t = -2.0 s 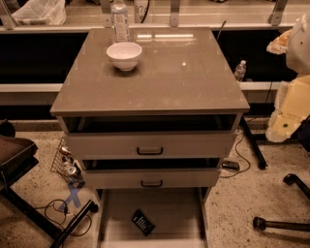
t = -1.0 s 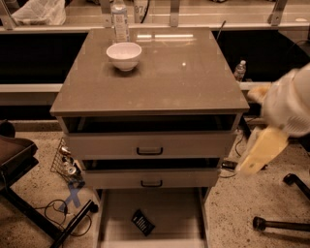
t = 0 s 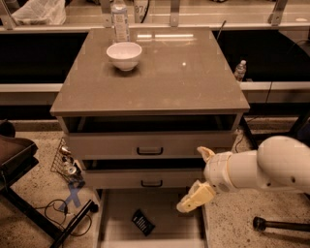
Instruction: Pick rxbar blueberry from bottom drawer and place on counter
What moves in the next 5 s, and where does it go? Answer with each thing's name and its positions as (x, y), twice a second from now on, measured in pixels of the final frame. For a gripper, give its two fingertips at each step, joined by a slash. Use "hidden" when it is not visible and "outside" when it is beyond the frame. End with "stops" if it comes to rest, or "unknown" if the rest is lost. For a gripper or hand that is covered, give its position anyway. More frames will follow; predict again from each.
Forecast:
robot gripper: (180, 208)/(198, 149) (177, 203)/(198, 145) (172, 211)/(196, 156) (166, 226)/(194, 174) (164, 234)/(195, 188) (155, 239)/(187, 197) (145, 241)/(175, 201) (139, 237)/(168, 201) (135, 236)/(163, 202) (135, 234)/(162, 202) (134, 235)/(159, 204)

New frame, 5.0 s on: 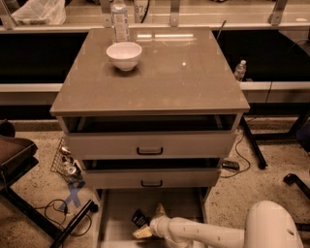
robot gripper: (134, 235)/(159, 204) (132, 237)/(157, 205) (128, 241)/(151, 206) (126, 242)/(148, 208) (128, 238)/(149, 205) (132, 235)/(153, 204) (133, 234)/(153, 204) (133, 231)/(151, 206) (135, 226)/(146, 208) (137, 222)/(144, 210) (137, 222)/(144, 210)

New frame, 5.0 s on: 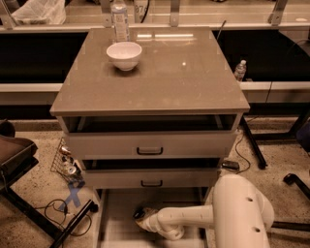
dark blue rxbar packet: (144, 219) (145, 217) (144, 220) (147, 221) (153, 204) (156, 198) (159, 191) (162, 182) (165, 171) (174, 145) (187, 128)
robot gripper: (137, 222)/(144, 210) (136, 219)/(145, 206) (134, 223)/(143, 210) (136, 222)/(144, 210) (141, 204)/(149, 193) (144, 198)/(153, 187) (147, 191)/(156, 181) (148, 181)/(159, 169) (152, 170)/(164, 157) (160, 143)/(173, 131) (172, 123)/(186, 113)

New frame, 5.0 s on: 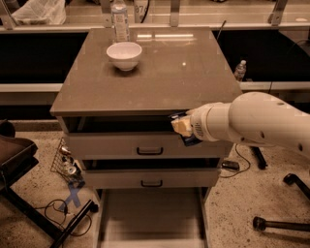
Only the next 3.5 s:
dark blue rxbar packet: (187, 128) (191, 124) (198, 106) (189, 74) (184, 49) (182, 45) (179, 47) (167, 66)
robot gripper: (172, 123)/(186, 113) (176, 119)/(191, 109) (183, 100)/(196, 91) (174, 69)/(183, 61) (169, 43)/(177, 37) (167, 39)/(175, 34) (166, 44)/(174, 37) (156, 50)/(181, 33)

